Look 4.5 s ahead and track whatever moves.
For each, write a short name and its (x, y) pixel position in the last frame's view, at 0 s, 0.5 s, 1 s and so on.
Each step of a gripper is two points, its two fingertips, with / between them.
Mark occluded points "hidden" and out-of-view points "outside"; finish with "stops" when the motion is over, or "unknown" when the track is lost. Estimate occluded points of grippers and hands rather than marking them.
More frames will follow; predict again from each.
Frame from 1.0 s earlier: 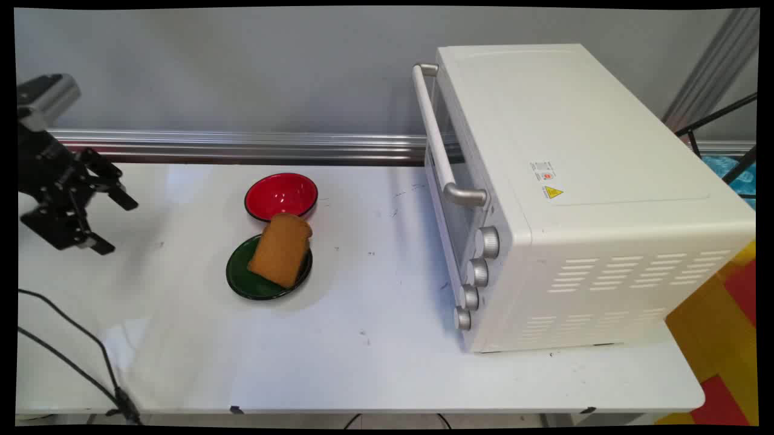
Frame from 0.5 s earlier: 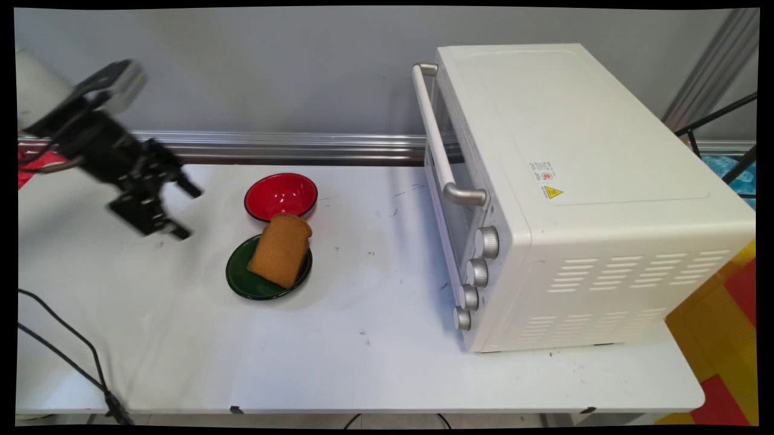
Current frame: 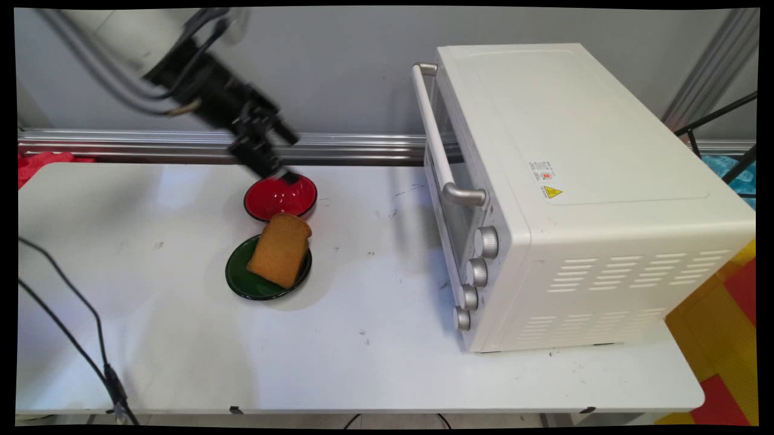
white oven door with glass and handle: (447, 178) (447, 178) (447, 178) (447, 178) (447, 178) (447, 178) (443, 178) (427, 179) (405, 188) (382, 202)
black robot gripper: (295, 141)/(295, 180) (353, 112)/(357, 149) (410, 82)/(418, 117) (436, 94)/(441, 114) (444, 107)/(448, 122) (451, 121)/(453, 130) (444, 137)/(445, 144) (418, 153)/(417, 160) (380, 174)/(379, 182) (340, 197)/(339, 205)

